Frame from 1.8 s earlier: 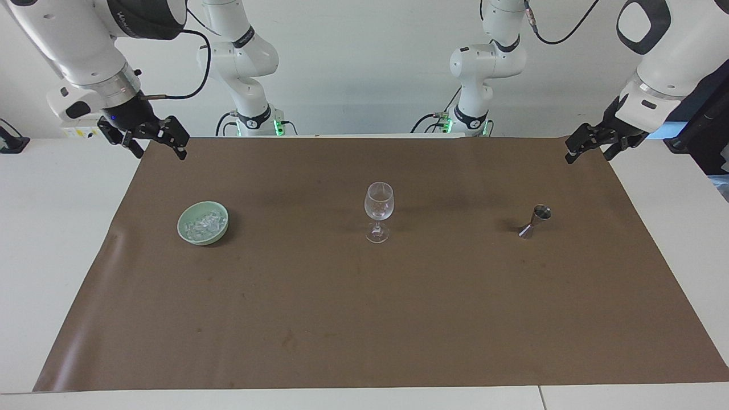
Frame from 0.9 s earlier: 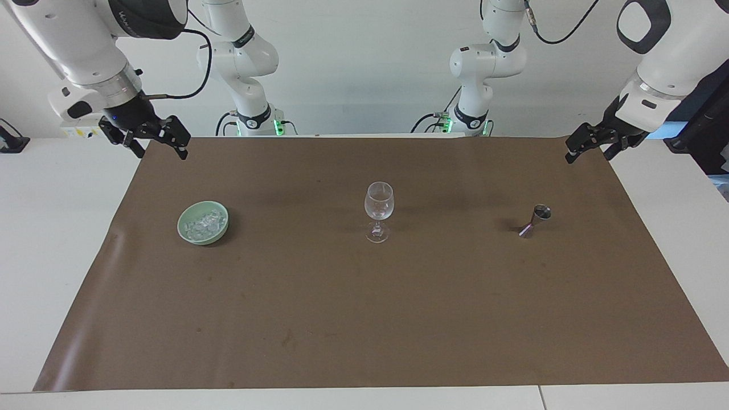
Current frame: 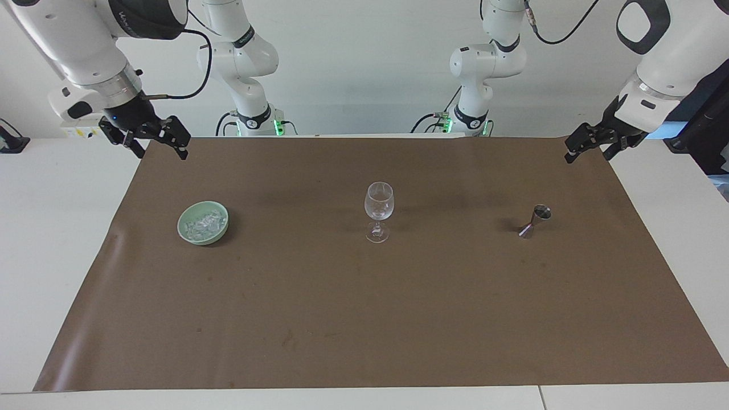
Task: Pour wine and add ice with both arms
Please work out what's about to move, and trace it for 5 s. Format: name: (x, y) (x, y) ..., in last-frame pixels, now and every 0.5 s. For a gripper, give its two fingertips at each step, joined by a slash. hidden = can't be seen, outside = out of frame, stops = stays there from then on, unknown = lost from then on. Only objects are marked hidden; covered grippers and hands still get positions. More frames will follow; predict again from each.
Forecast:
robot's left gripper: (571, 159)/(606, 156) (566, 160)/(600, 157) (555, 188)/(588, 185) (562, 221)/(581, 204) (585, 235)/(580, 208) (579, 234)/(564, 207) (558, 235)/(541, 209) (556, 234)/(538, 210) (547, 235)/(529, 211) stops

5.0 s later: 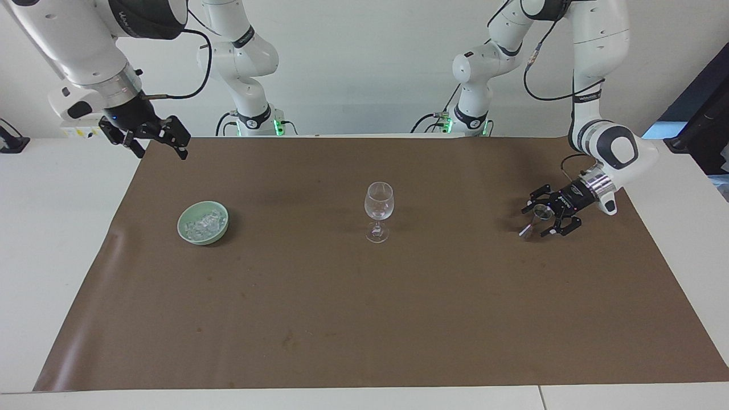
metal jigger: (535, 221) (533, 221) (539, 215) (521, 201) (476, 196) (432, 192) (415, 188) (410, 191) (408, 195) stops
robot's left gripper: (542, 235)/(524, 214) (532, 230)/(527, 223) (537, 225)/(532, 219) (522, 210)/(518, 204) (471, 207)/(467, 200) (434, 203)/(430, 196) (413, 197)/(411, 190) (411, 198)/(410, 192) (407, 204)/(407, 198) stops

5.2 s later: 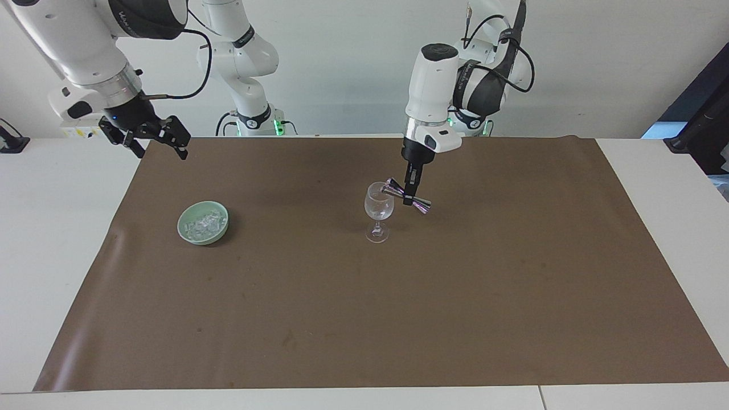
metal jigger: (407, 196) (408, 192) (409, 190) (407, 188) (407, 187) (421, 191) (465, 203) (524, 215) (551, 227) (556, 236) (557, 238)
robot's left gripper: (408, 204)/(409, 199) (410, 200)/(410, 195) (412, 197)/(413, 193) (411, 196)/(413, 192) (409, 195)/(411, 191) (417, 197)/(417, 192) (466, 212)/(464, 206) (531, 224)/(526, 218) (557, 240)/(551, 234) (566, 246)/(558, 241) (561, 246)/(554, 242)
robot's right gripper: (143, 155)/(183, 157) (143, 155)/(183, 157) (143, 155)/(183, 157) (143, 155)/(183, 157) (143, 155)/(183, 157) (143, 155)/(183, 157) (143, 162)/(184, 161) (158, 192)/(197, 181) (176, 219)/(210, 204) (181, 228)/(211, 210) (187, 230)/(212, 215)

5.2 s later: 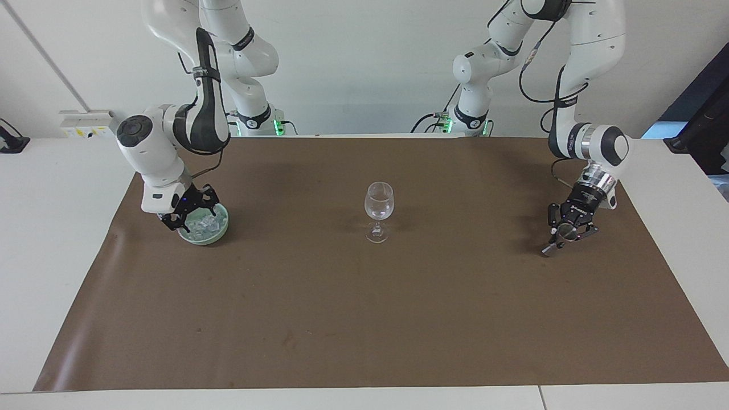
robot's left gripper: (561, 247)/(554, 243) (566, 249)/(547, 238) (566, 239)/(540, 219) (585, 222)/(569, 199) (615, 223)/(609, 199) (601, 208)/(607, 187) (566, 182)/(593, 170) (551, 163)/(585, 157) (557, 148)/(593, 145) (562, 149)/(598, 146) (562, 151)/(598, 150)
robot's right gripper: (189, 230)/(212, 216) (192, 230)/(214, 216) (194, 229)/(213, 218) (194, 229)/(213, 218) (196, 228)/(213, 218) (197, 228)/(212, 218) (198, 228)/(211, 219) (198, 228)/(211, 219) (199, 228)/(211, 220) (202, 231)/(214, 224) (207, 232)/(219, 226)

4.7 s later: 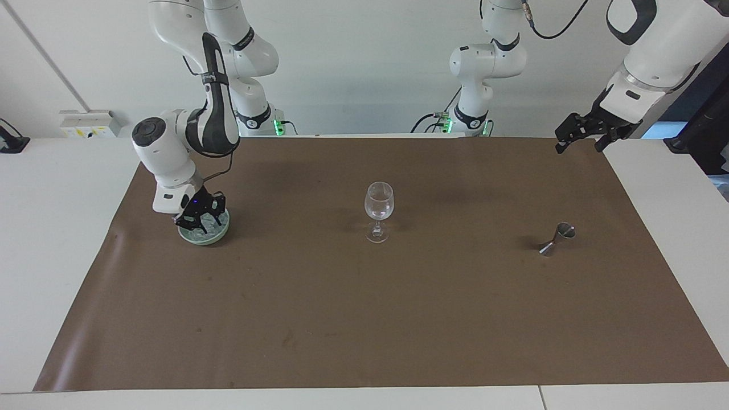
clear ice cube: (208, 221) (208, 221) (208, 221) (208, 221) (208, 221) (208, 220) (205, 216) (219, 204) (281, 184) (343, 177) (377, 182)
robot's right gripper: (206, 232)/(218, 225) (207, 232)/(219, 225) (202, 231)/(214, 224) (205, 230)/(215, 224) (207, 228)/(214, 225) (207, 228)/(214, 225) (205, 222)/(212, 218) (212, 211)/(220, 208) (280, 191)/(289, 190) (347, 178)/(356, 177) (377, 196)/(386, 195)

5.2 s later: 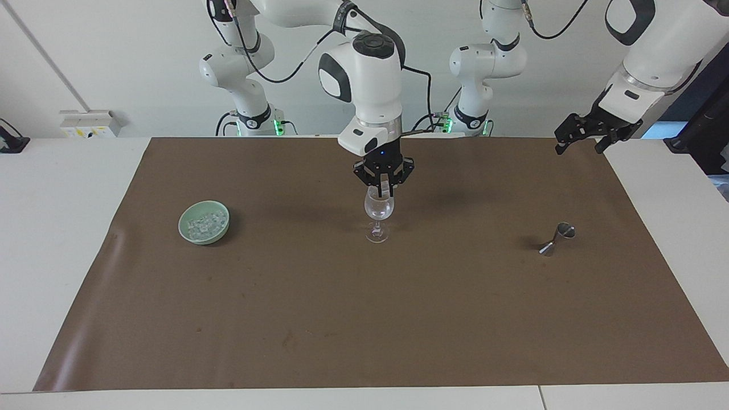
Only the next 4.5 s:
clear ice cube: (385, 186) (382, 188) (380, 196) (379, 207) stops
robot's right gripper: (381, 196)/(390, 195) (378, 196)/(387, 196) (376, 197)/(385, 197) (371, 196)/(390, 195) (362, 199)/(383, 198) (289, 204)/(318, 206) (197, 193)/(239, 196) (121, 159)/(165, 162) (128, 152)/(172, 152) (134, 152)/(178, 152)

